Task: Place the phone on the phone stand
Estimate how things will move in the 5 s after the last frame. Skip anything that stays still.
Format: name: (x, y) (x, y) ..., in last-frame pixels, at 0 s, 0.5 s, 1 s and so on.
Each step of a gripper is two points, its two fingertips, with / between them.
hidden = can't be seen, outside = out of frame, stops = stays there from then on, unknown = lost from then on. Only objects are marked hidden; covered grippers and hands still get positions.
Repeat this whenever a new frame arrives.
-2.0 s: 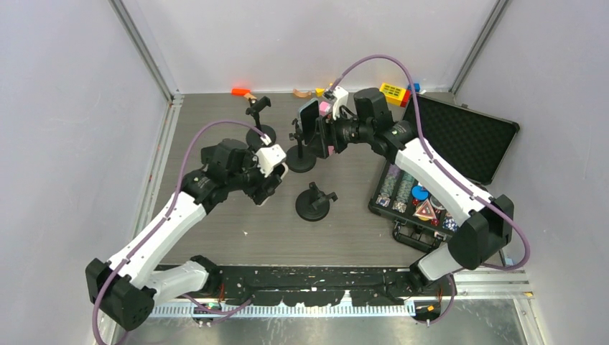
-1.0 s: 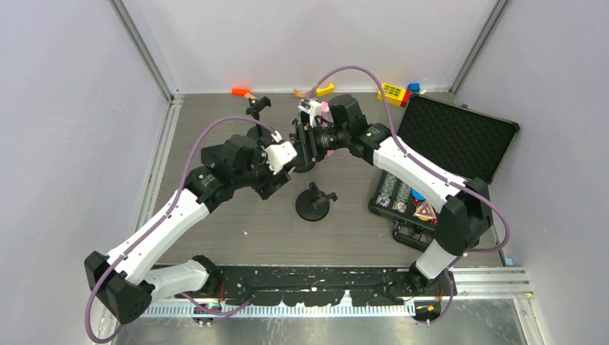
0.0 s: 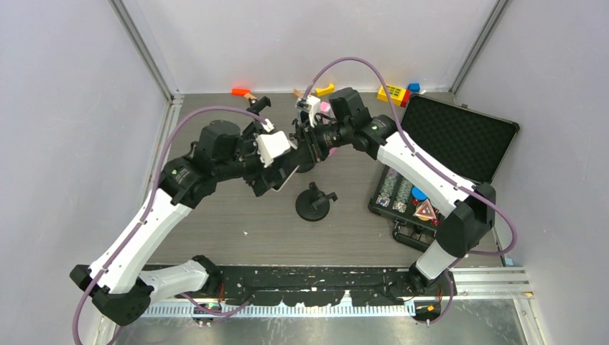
phone with cream case: (285, 170) (299, 172) (304, 174) (307, 171) (309, 166) (310, 161) (313, 155) (314, 153) (315, 156) (330, 150) (360, 137)
robot's left gripper: (266, 147)/(281, 178) (278, 162)/(287, 191) (300, 178)/(301, 194) (303, 186)/(303, 193) (303, 189)/(303, 191) (311, 174)/(311, 176) (317, 167)/(317, 169) (318, 165)/(318, 167) (318, 167)/(319, 169) (305, 156)/(314, 176) (304, 181)/(317, 204)
robot's right gripper: (291, 163)/(293, 161) (312, 170)/(313, 167) (318, 174)/(319, 171) (319, 170)/(319, 167) (317, 168)/(319, 157) (316, 147)/(322, 137) (315, 144)/(316, 137) (315, 146)/(315, 141) (314, 143)/(314, 141) (326, 140)/(327, 138) (366, 124)/(368, 122)

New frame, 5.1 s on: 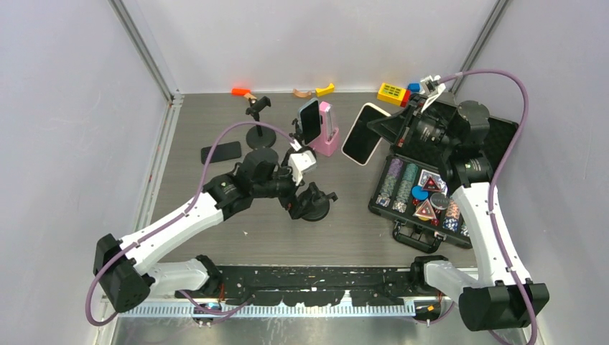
phone with cream case: (365, 134) (368, 135) (370, 136) (365, 140) (360, 144) (359, 145) (359, 146) stops
black round-base phone stand: (314, 202) (314, 201) (314, 199) (309, 197) (305, 195) (306, 194) (307, 193) (314, 191) stops
robot's left gripper: (304, 184)/(317, 207) (311, 191)/(322, 215) (308, 188)/(314, 202) (290, 179)/(300, 196) (287, 185)/(295, 196) (289, 187)/(293, 193) (296, 187)/(300, 193) (304, 184)/(308, 189) (306, 184)/(310, 190) (307, 187)/(311, 192) (299, 184)/(309, 198)
robot's right gripper: (369, 123)/(371, 122) (375, 123)/(377, 121) (374, 125)/(376, 124) (370, 129)/(371, 127) (363, 134)/(364, 132) (362, 134)/(363, 133) (361, 135)/(363, 133) (361, 136)/(363, 134) stops

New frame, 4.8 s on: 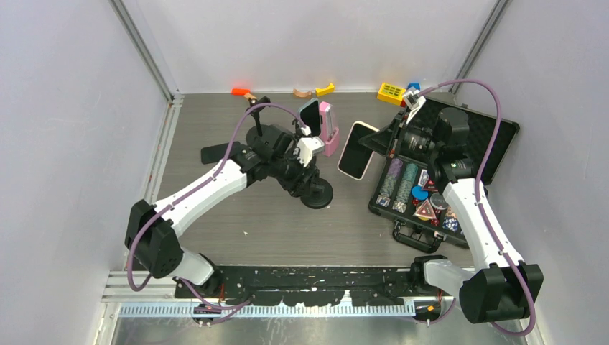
phone with cream case: (359, 151) (359, 151) (361, 152) (361, 152) (360, 153) (357, 154) (355, 154) (338, 168) (323, 181) (320, 190) (322, 193)
robot's left gripper: (303, 184)/(310, 193) (292, 187)/(303, 204) (294, 180)/(303, 195) (295, 176)/(301, 186) (291, 177)/(298, 185) (295, 179)/(297, 181) (300, 177)/(301, 179) (301, 173)/(302, 175) (302, 175)/(303, 176) (302, 176)/(303, 178) (301, 176)/(306, 182)
robot's right gripper: (361, 140)/(362, 138) (361, 140)/(362, 139) (361, 142)/(363, 140) (361, 142)/(363, 141) (361, 142)/(363, 141) (360, 142)/(362, 141) (356, 144)/(358, 142) (342, 153)/(344, 151) (319, 175)/(319, 171) (304, 191)/(303, 187) (318, 188)/(318, 184)

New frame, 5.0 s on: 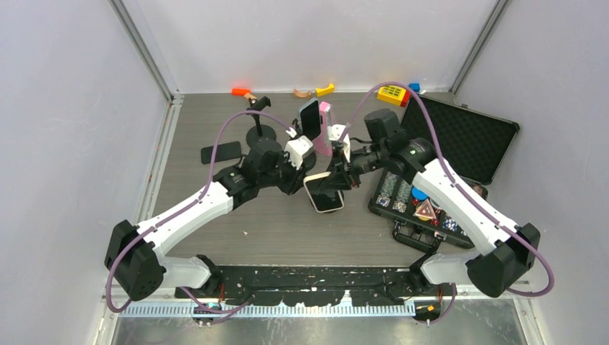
phone with cream case: (324, 193) (324, 183) (324, 175) (318, 183) (310, 193) (303, 196) stops
black round-base phone stand: (326, 194) (326, 194) (326, 194) (329, 196) (332, 197) (332, 198) (332, 198) (333, 200) stops
robot's left gripper: (301, 176)/(307, 182) (301, 175)/(308, 186) (303, 173)/(307, 181) (306, 176)/(309, 182) (307, 177)/(309, 181) (308, 176)/(309, 179) (307, 177)/(308, 179) (310, 178)/(312, 181) stops
robot's right gripper: (320, 187)/(319, 183) (327, 173)/(327, 169) (322, 169)/(321, 165) (319, 178)/(317, 174) (306, 190)/(304, 187) (295, 197)/(293, 193) (291, 199)/(289, 195) (296, 199)/(294, 195) (296, 196)/(295, 192) (291, 193)/(290, 189) (298, 195)/(297, 191)

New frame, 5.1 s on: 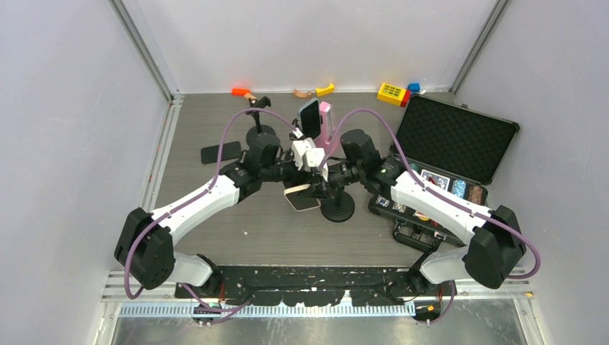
phone with cream case: (302, 197) (303, 197) (305, 197) (307, 199) (310, 200) (314, 200) (318, 194) (320, 191) (322, 189) (324, 187) (325, 184)
robot's right gripper: (299, 195)/(298, 191) (301, 195)/(301, 191) (303, 196)/(303, 191) (304, 197)/(304, 193) (306, 196)/(306, 192) (311, 198)/(311, 193) (316, 190)/(316, 186) (320, 186)/(321, 182) (324, 183)/(325, 179) (327, 181)/(328, 177) (330, 178)/(332, 174)

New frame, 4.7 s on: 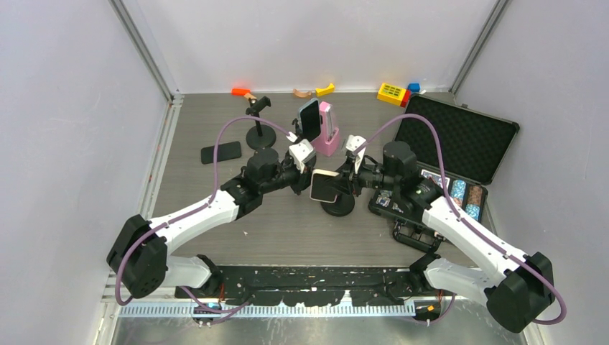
phone with cream case: (324, 186) (326, 183) (327, 179) (328, 178) (328, 176) (330, 176) stops
robot's right gripper: (327, 180)/(329, 176) (331, 177)/(334, 173) (335, 174)/(337, 170) (335, 171)/(338, 167) (336, 171)/(339, 168) (339, 171)/(342, 167) (340, 171)/(344, 167) (343, 172)/(347, 168) stops

